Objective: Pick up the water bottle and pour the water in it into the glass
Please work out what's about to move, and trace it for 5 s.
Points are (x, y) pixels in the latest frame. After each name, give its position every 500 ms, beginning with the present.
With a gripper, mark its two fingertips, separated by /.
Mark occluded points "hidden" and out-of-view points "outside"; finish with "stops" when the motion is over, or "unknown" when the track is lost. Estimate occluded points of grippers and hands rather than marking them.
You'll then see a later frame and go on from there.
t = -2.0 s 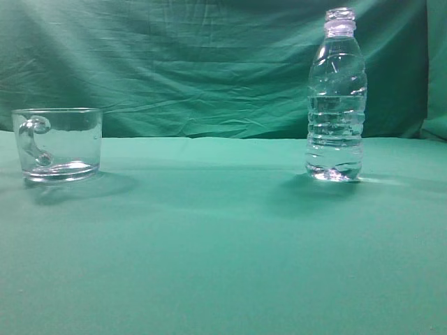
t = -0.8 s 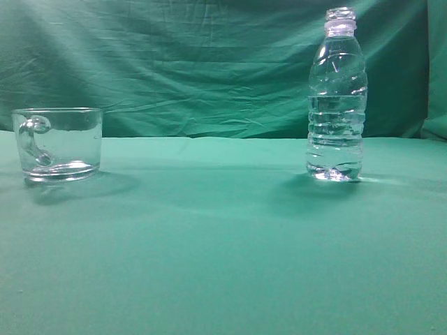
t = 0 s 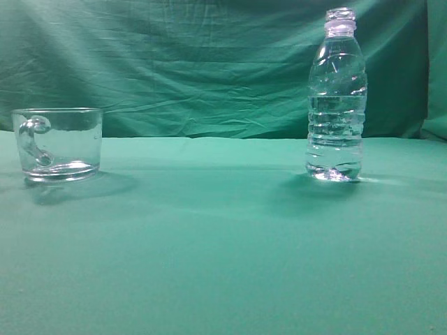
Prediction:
clear plastic water bottle: (337, 98) (337, 98) (337, 98) (337, 98) (337, 98) (319, 59) (300, 21) (231, 3) (174, 40) (151, 84) (145, 92)
robot's right gripper: outside outside (353, 36)/(399, 55) (318, 100)/(364, 113) (298, 101)/(330, 110) (304, 106)/(323, 111) (284, 39)/(302, 45) (206, 8)/(226, 5) (161, 64)/(177, 54) (139, 115)/(150, 98) (142, 115)/(144, 95)

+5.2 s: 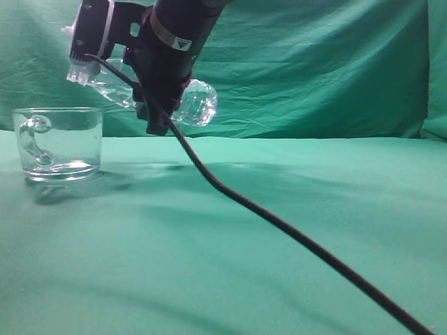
clear plastic water bottle: (145, 90) (150, 89) (152, 87) (154, 87) (154, 87) (149, 88) (163, 47) (256, 6) (350, 15) (359, 54) (354, 90)
robot's right gripper: (146, 114)/(148, 93) (155, 110)/(152, 89) (159, 109)/(155, 88) (159, 108)/(156, 89) (159, 108)/(156, 89) (150, 111)/(150, 92) (140, 74)/(158, 66) (234, 12)/(255, 14) (332, 35)/(348, 41) (334, 64)/(346, 69) (324, 106)/(336, 108)

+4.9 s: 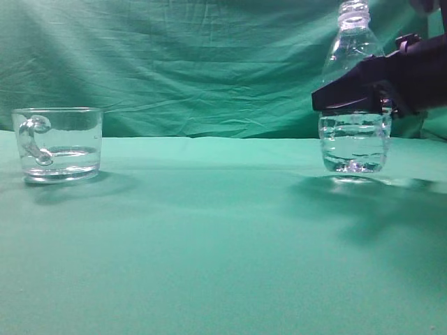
clear plastic water bottle: (354, 87) (353, 98) stops
robot's right gripper: (324, 100)/(336, 103) (322, 107)/(335, 110) (313, 94)/(340, 109) outside outside stops

